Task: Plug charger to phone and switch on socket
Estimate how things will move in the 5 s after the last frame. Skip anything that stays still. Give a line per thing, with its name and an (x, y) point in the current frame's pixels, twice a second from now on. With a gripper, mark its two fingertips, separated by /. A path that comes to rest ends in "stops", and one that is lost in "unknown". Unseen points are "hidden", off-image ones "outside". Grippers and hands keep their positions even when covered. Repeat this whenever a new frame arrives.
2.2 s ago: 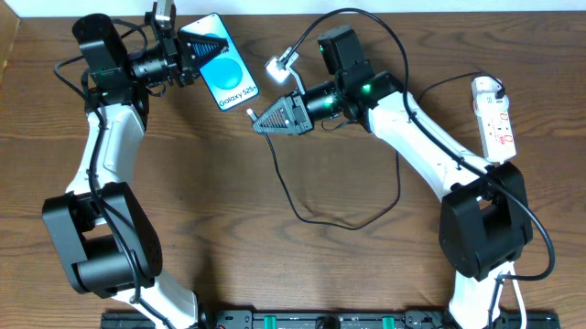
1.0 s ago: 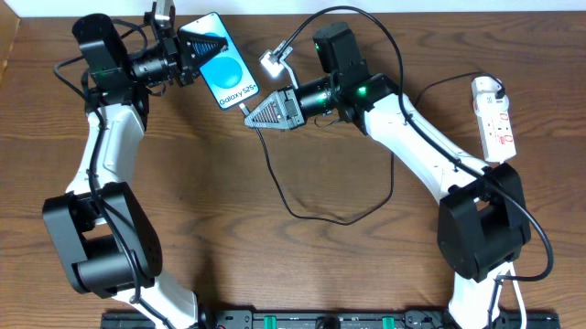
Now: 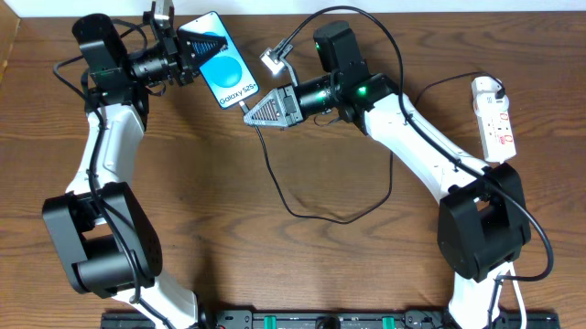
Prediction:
black charging cable: (392, 169) (391, 168) (392, 168) (403, 173) (414, 174) (416, 177) (415, 176) (415, 177) (416, 178) (414, 177) (410, 178)
right gripper: (244, 119)/(246, 123) (243, 115)/(246, 119) (249, 114)/(252, 117) (283, 124)/(285, 119) (315, 137)/(315, 127) (317, 145)/(321, 128) (321, 143)/(326, 123) (327, 147)/(331, 137) (322, 151)/(326, 149) (309, 136)/(313, 138) (279, 147)/(283, 150)

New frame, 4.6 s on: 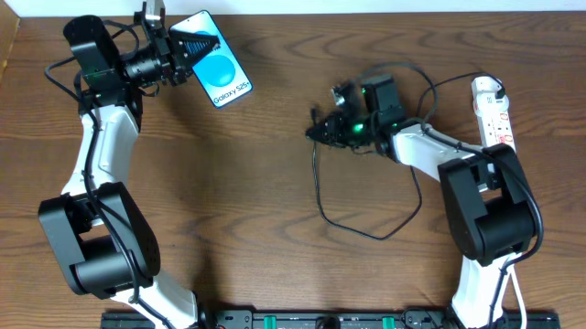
blue-screen smartphone: (211, 59) (211, 59) (208, 60) (213, 60) (225, 60) (227, 60) stops
black charging cable: (414, 176) (410, 178) (403, 183) (393, 180) (390, 180) stops
left gripper: (218, 40)/(218, 47) (217, 40)/(217, 47) (215, 40)/(215, 47) (221, 41)/(220, 47) (233, 41)/(233, 48) (235, 41)/(235, 47) stops
right gripper: (307, 133)/(310, 135) (275, 149)/(279, 152) (258, 157)/(261, 161) (251, 142)/(254, 147) (250, 139)/(253, 144) (250, 138)/(253, 144) (251, 136)/(254, 142) (253, 134)/(256, 139) stops

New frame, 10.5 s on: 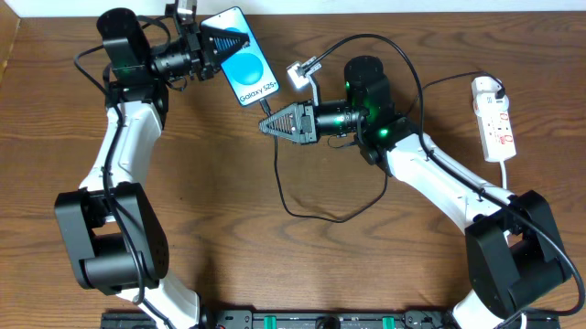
blue-screen smartphone: (240, 56) (241, 56) (243, 57) (246, 60) (246, 73) (249, 102) (253, 131) (256, 140) (260, 147) (264, 155) (266, 158)
black charging cable: (386, 176) (386, 176) (386, 176) (387, 176) (390, 177) (397, 183) (405, 189) (406, 190) stops
left gripper: (248, 37)/(247, 44) (250, 37)/(249, 44) (252, 38)/(251, 45) (257, 42)/(256, 49) (257, 57)/(256, 63) (259, 87)/(257, 93) (261, 117)/(258, 122) (266, 128)/(262, 132) (270, 137)/(266, 140) (275, 145)/(269, 147) (277, 148)/(272, 146)
right gripper: (258, 124)/(261, 130) (258, 123)/(261, 129) (258, 124)/(261, 130) (259, 122)/(261, 128) (268, 117)/(271, 122) (295, 122)/(298, 127) (322, 127)/(325, 131) (325, 129)/(328, 133) stops

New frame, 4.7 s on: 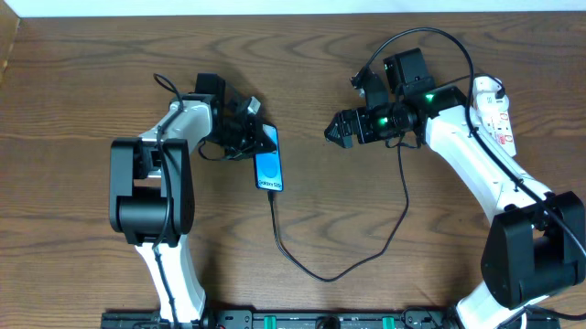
left gripper: (277, 148)/(271, 149) (277, 149)/(273, 144) (276, 149)/(271, 142) (269, 149)/(265, 142) (252, 145)/(251, 137) (230, 133)/(229, 121) (209, 120)/(205, 96) (196, 111)/(190, 81) stops
right gripper: (325, 133)/(329, 138) (325, 133)/(329, 137) (325, 133)/(328, 137) (324, 133)/(328, 137) (324, 133)/(328, 137) (325, 133)/(329, 137) (326, 133)/(329, 137) (346, 127)/(349, 132) (394, 114)/(397, 118) (442, 101)/(445, 105) (476, 96)/(479, 100)

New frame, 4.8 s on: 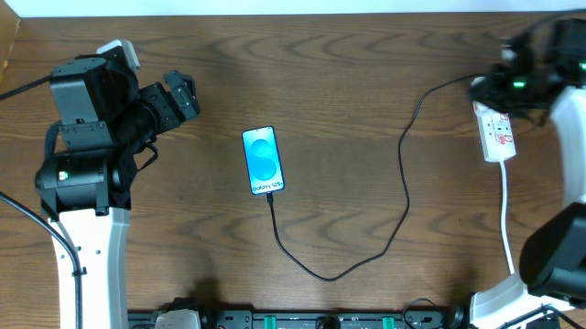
right gripper: (471, 93)/(473, 97) (485, 100)/(488, 104) (500, 107)/(503, 110) (507, 112)/(511, 115) (504, 113)/(508, 116) (503, 114)/(507, 116) (502, 115)/(505, 114) (500, 116)/(503, 113) (488, 112)/(491, 111) (474, 108)/(476, 110) (459, 103)/(462, 109)

